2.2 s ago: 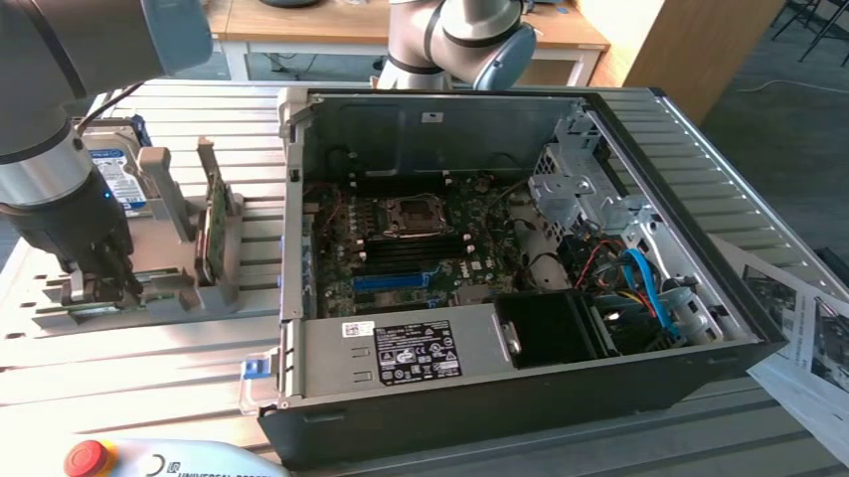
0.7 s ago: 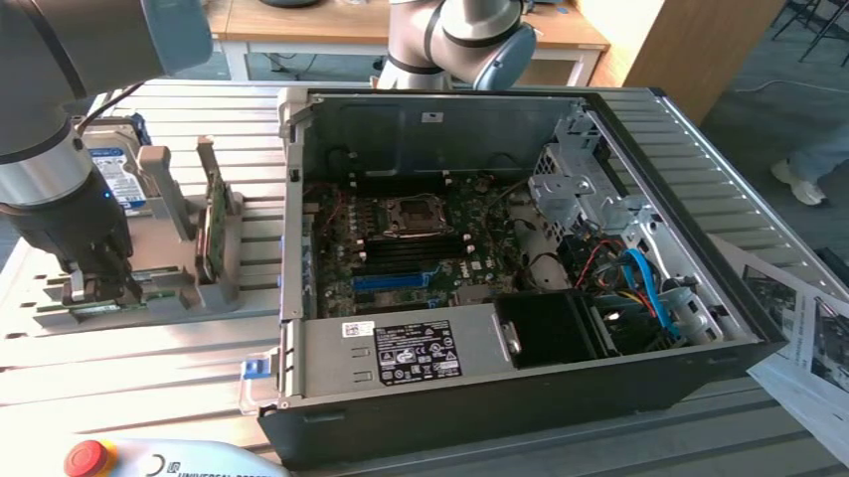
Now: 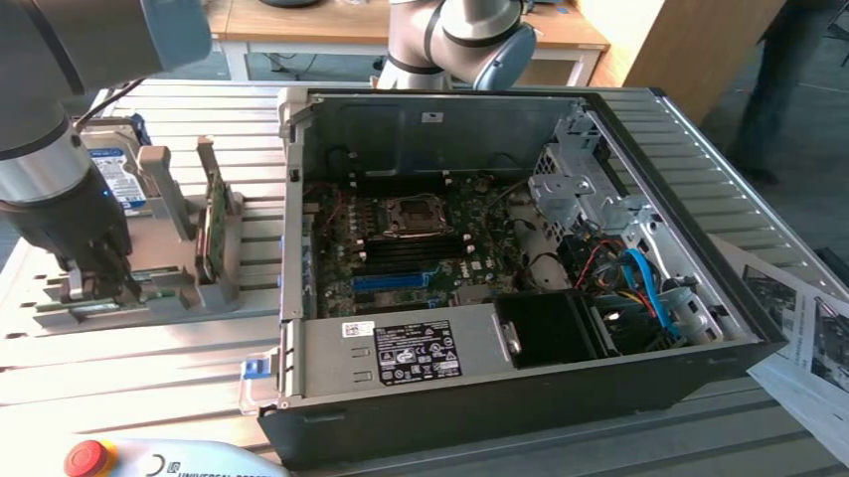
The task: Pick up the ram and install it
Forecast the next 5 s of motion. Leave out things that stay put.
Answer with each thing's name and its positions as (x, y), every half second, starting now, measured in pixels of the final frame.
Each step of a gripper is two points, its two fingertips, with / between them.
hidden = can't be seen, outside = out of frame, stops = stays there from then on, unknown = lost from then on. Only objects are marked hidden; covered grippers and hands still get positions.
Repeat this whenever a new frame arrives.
green RAM stick: (106, 305) (104, 302) (103, 300) (101, 297) (100, 295) (98, 293) (97, 290) (94, 287) (91, 284) (89, 282) (86, 279)
gripper: (129, 296)/(129, 298) (128, 294)/(128, 296) (127, 293)/(126, 294) (125, 291)/(125, 292) (124, 288)/(123, 290) (122, 286)/(121, 287) (120, 283)/(119, 284) (118, 280)/(118, 282) (116, 277)/(116, 279) (114, 275)/(113, 276) (112, 271)/(111, 273)

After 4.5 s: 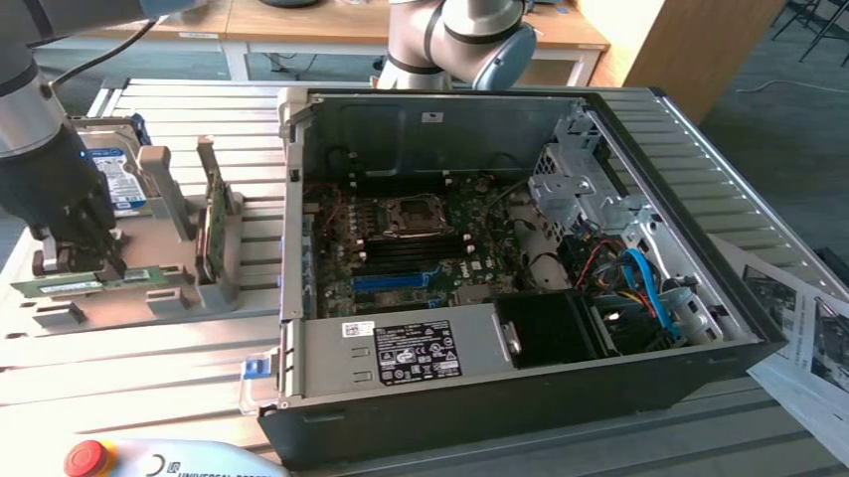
green RAM stick: (89, 282) (86, 279) (83, 276) (79, 272) (76, 268) (72, 263) (68, 257) (63, 252) (59, 246) (55, 240) (51, 234)
gripper: (114, 275)/(113, 276) (112, 271)/(111, 273) (109, 268)/(109, 270) (106, 264)/(106, 265) (103, 259)/(103, 261) (100, 255)/(99, 256) (96, 249)/(95, 250) (92, 244)/(92, 245) (88, 238)/(88, 239) (84, 233)/(84, 234) (80, 227)/(80, 228)

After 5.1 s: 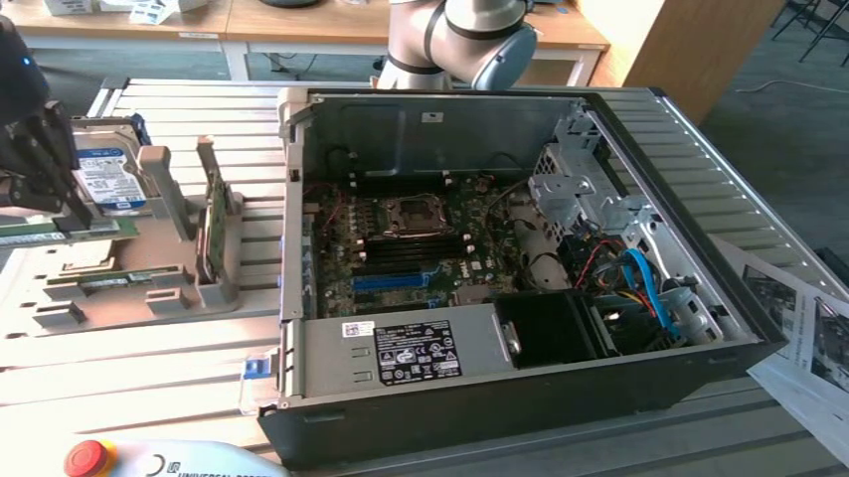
green RAM stick: (50, 233) (46, 227) (42, 221) (38, 215) (33, 208) (29, 202) (25, 197) (21, 193) (21, 193) (19, 190) (16, 187)
gripper: (80, 226)/(79, 227) (75, 220)/(75, 221) (71, 214)/(70, 215) (67, 208)/(66, 209) (63, 202)/(62, 203) (58, 196)/(58, 197) (54, 190)/(54, 191) (52, 187)/(52, 188) (52, 187)/(51, 188) (50, 184)/(50, 185) (48, 181)/(47, 182)

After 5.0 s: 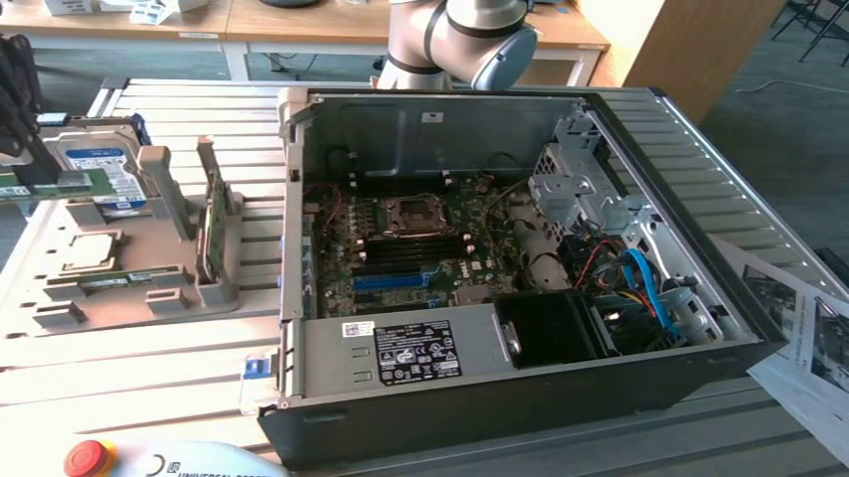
green RAM stick: (16, 187) (15, 186) (14, 184) (13, 183) (18, 183) (23, 183) (30, 183) (43, 183) (56, 183) (69, 183) (85, 183)
gripper: (48, 181)/(47, 182) (45, 177)/(45, 178) (45, 176)/(44, 177) (46, 176)/(45, 178) (48, 176)/(48, 178) (53, 177)/(52, 178) (61, 177)/(60, 178) (75, 177)/(75, 178) (89, 177)/(89, 178) (103, 176)/(103, 178) (118, 176)/(117, 178)

